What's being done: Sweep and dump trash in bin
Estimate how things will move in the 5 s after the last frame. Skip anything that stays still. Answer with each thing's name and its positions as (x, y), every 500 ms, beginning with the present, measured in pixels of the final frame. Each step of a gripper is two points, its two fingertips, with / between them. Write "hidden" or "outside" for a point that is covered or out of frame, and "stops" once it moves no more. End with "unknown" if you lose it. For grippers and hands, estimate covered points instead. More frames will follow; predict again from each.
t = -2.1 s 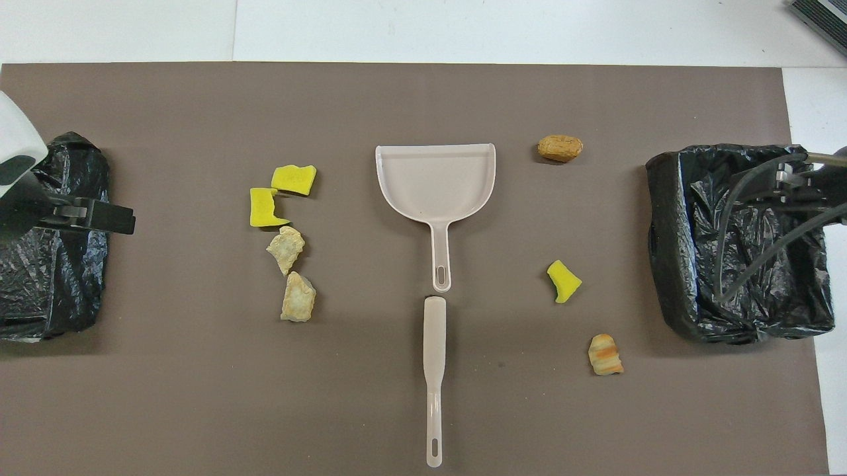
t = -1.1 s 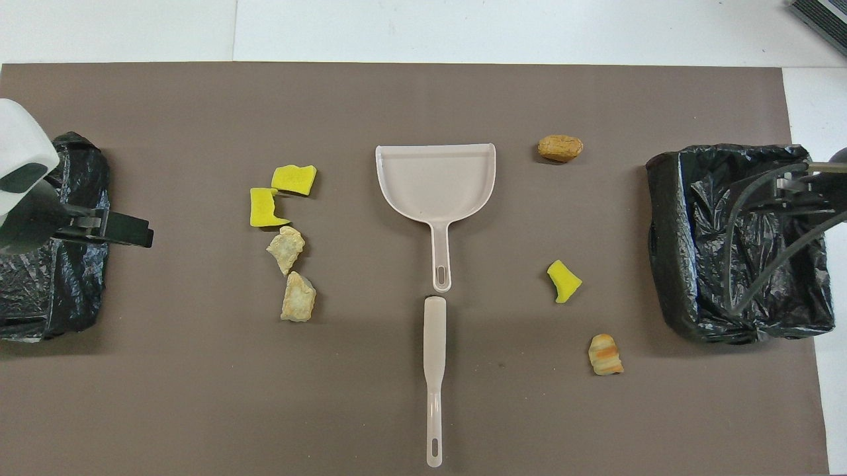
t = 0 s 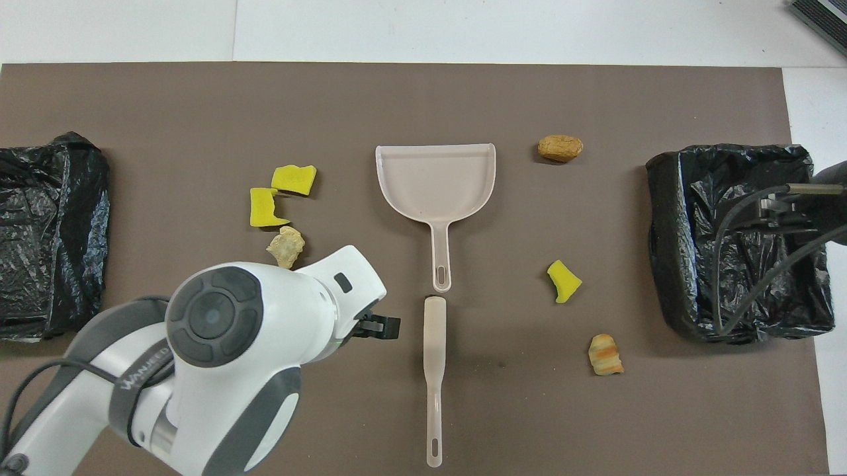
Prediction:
beige dustpan: (435, 201) (435, 201) (435, 201) (435, 201) (435, 201) (435, 201) (435, 201) (438, 189) (434, 202) (439, 234) (447, 256)
beige hand brush: (434, 377) (434, 377) (433, 377) (431, 378) (413, 384) (364, 384) (309, 349) (269, 292) (232, 237) (218, 203) (231, 199)
robot's left gripper: (379, 321)/(322, 312) (428, 364)/(374, 357) (450, 389)/(399, 382) (442, 401)/(406, 396) (421, 407)/(407, 406) (371, 427)/(355, 427) (316, 379)/(300, 381) (273, 312)/(258, 313) (227, 255)/(212, 253) (200, 214)/(188, 207) (229, 219)/(219, 211)
robot's right gripper: (794, 234)/(718, 229) (739, 232)/(665, 232) (638, 200)/(573, 204) (535, 192)/(479, 194) (479, 217)/(427, 221) (469, 239)/(423, 244) (458, 251)/(426, 256) (452, 244)/(435, 246) (485, 242)/(471, 254) (506, 245)/(502, 262) (512, 245)/(512, 262)

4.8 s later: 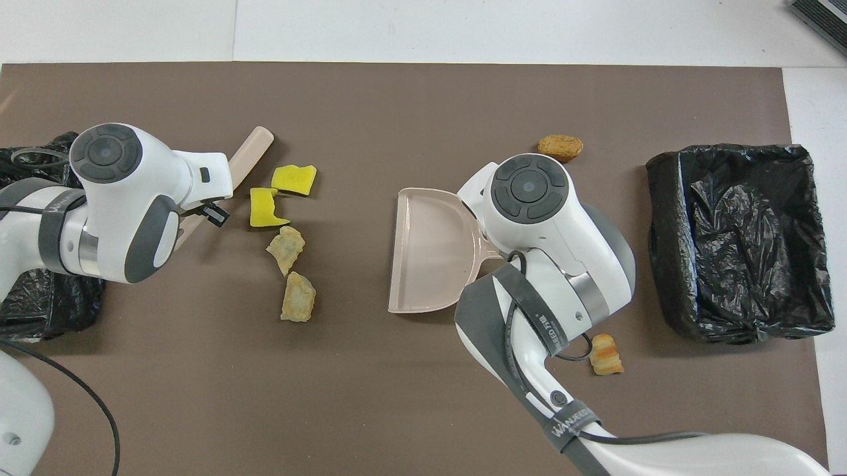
beige dustpan: (449, 253) (444, 260) (438, 259) (438, 258) (436, 256) (435, 265) (437, 275) stops
beige hand brush: (216, 189) (254, 214) (300, 247) (347, 293) (293, 295) (262, 321) (269, 361) (298, 372) (363, 354) (373, 341) (369, 328)
yellow sponge piece: (294, 178) (316, 190) (360, 212) (422, 240) (420, 239) (419, 250) (421, 262) (422, 264) (437, 258) (439, 256) (440, 249)
L-shaped yellow sponge piece: (266, 208) (291, 225) (318, 260) hidden (359, 287) (359, 287) (359, 287) (359, 287) (404, 263) (397, 263) (391, 258)
pale bread piece: (285, 247) (294, 256) (300, 280) hidden (344, 320) (344, 320) (344, 320) (344, 320) (400, 299) (430, 289) (451, 281)
pale bread piece: (298, 297) (298, 298) (298, 309) hidden (304, 328) (305, 328) (307, 328) (315, 325) (371, 299) (406, 288) (431, 275)
robot's left gripper: (211, 208)/(200, 200) (257, 245)/(247, 236) (320, 287)/(310, 279) (342, 321)/(329, 315) (277, 317)/(261, 314) (264, 339)/(248, 342) (275, 393)/(260, 399) (333, 380)/(321, 388) (414, 362)/(402, 368) (423, 360)/(411, 366) (382, 345)/(370, 350)
robot's right gripper: (515, 241)/(514, 259) (500, 245)/(501, 262) (499, 244)/(500, 261) (498, 243)/(498, 260) (496, 241)/(497, 258) (493, 243)/(496, 260) (498, 246)/(503, 262) stops

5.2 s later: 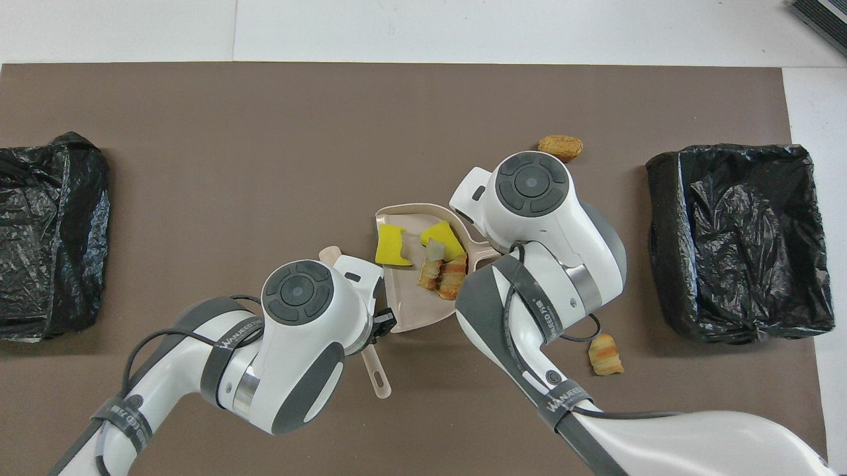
beige dustpan: (439, 260) (451, 253) (585, 230) (684, 233) (793, 237) (797, 238) (791, 238) (791, 243) (783, 245) (774, 247) (763, 252)
beige hand brush: (355, 320) (344, 310) (354, 320) (371, 344) (389, 367) stops
yellow sponge piece: (442, 239) (454, 232) (587, 205) (688, 207) (792, 210) (781, 210) (762, 211) (740, 218) (732, 218) (725, 218) (720, 221)
L-shaped yellow sponge piece: (392, 245) (402, 234) (536, 206) (640, 207) (736, 209) (703, 209) (693, 212) stops
pale bread piece: (451, 278) (464, 269) (600, 250) (701, 252) (806, 254) (797, 253) (771, 253) (721, 259) (713, 266) (705, 272) (703, 272)
pale bread piece: (431, 264) (444, 256) (580, 233) (681, 236) (760, 241) (704, 243) (697, 246) stops
robot's left gripper: (370, 336)/(358, 342) (336, 315)/(322, 320) (378, 353)/(364, 356) (397, 387)/(384, 390) (406, 374)/(374, 383) (378, 273)/(333, 297) (314, 218)/(263, 231) (206, 215)/(148, 217) (148, 229)/(83, 227) (107, 216)/(38, 216) (98, 214)/(25, 211)
robot's right gripper: (503, 237)/(506, 253) (551, 215)/(554, 233) (707, 209)/(711, 227) outside outside outside outside outside outside outside outside

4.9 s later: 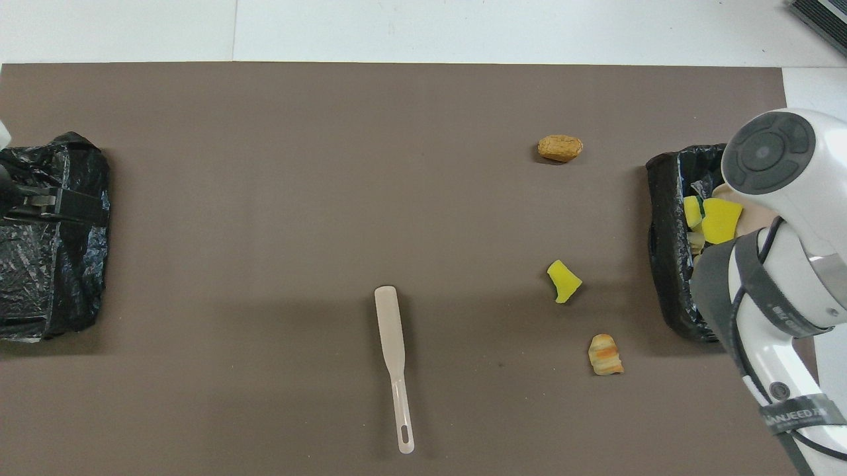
beige dustpan: (764, 251) (760, 255) (761, 259) (803, 268) (817, 262) (820, 259) (824, 256) (815, 247) (772, 230) (624, 169) (567, 135)
robot's right gripper: outside outside outside outside outside outside outside outside (796, 224)/(784, 243) (669, 220)/(651, 232) (571, 186)/(552, 189)

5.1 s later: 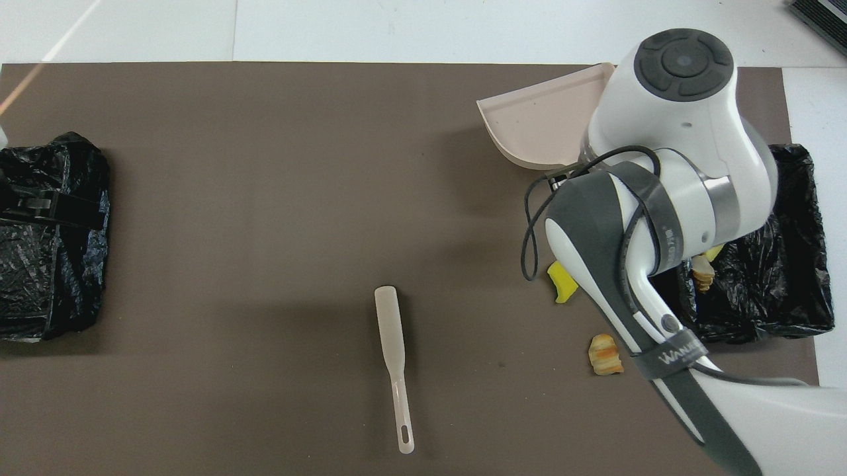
beige dustpan: (559, 130) (446, 139) (401, 156) (375, 183) (373, 184) (373, 185) (373, 185) (373, 185) (373, 185) (373, 185) (380, 183)
robot's left gripper: (96, 220)/(23, 213) (96, 220)/(23, 213) (96, 220)/(23, 213) (100, 220)/(28, 212) (113, 206)/(40, 196) (155, 187)/(87, 176) (242, 173)/(181, 163) (357, 206)/(306, 192) (389, 245)/(342, 231) (385, 245)/(349, 235) (378, 247)/(355, 240)
robot's right gripper: (548, 184)/(529, 187) (440, 206)/(422, 208) (390, 231)/(373, 232) (382, 239)/(365, 239) (379, 236)/(360, 235) (406, 220)/(364, 211) (536, 172)/(483, 146) (672, 194)/(604, 172) (746, 226)/(674, 208) (747, 263)/(676, 247) (761, 265)/(690, 247)

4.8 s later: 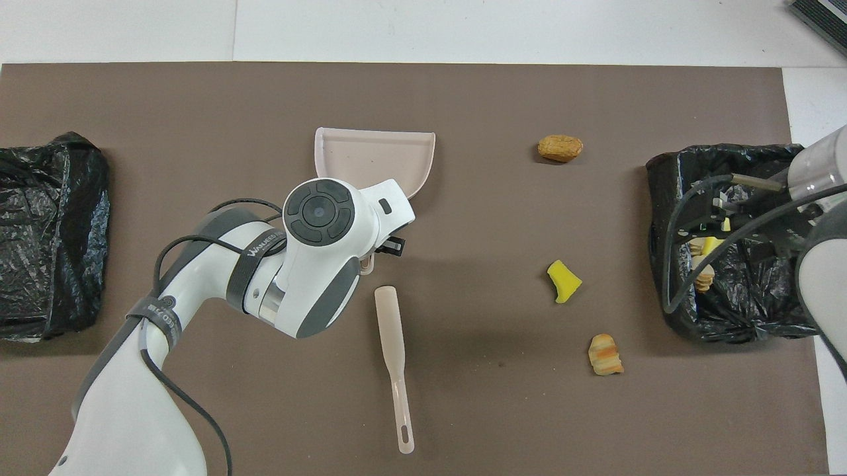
beige dustpan: (373, 185) (389, 181) (388, 181) (353, 179) (321, 179) (305, 181) (261, 211) (267, 218) (269, 221) (259, 225) (258, 226)
beige hand brush: (394, 365) (394, 365) (394, 365) (394, 365) (394, 365) (394, 365) (394, 365) (394, 365) (394, 365) (449, 349) (466, 346)
robot's left gripper: (383, 247)/(350, 238) (375, 246)/(358, 241) (370, 243)/(353, 239) (331, 233)/(313, 228) (295, 232)/(278, 225) (229, 241)/(216, 229) (166, 248)/(161, 232) (197, 259)/(190, 236) (207, 256)/(203, 240) (194, 253)/(190, 237) (197, 246)/(195, 229)
robot's right gripper: (754, 266)/(683, 248) (761, 263)/(689, 249) (753, 253)/(682, 243) (648, 289)/(580, 292) (501, 342)/(442, 350) (431, 376)/(377, 383) (427, 401)/(377, 409) (419, 414)/(386, 420) (410, 417)/(396, 419) (451, 399)/(436, 398) (553, 412)/(536, 408)

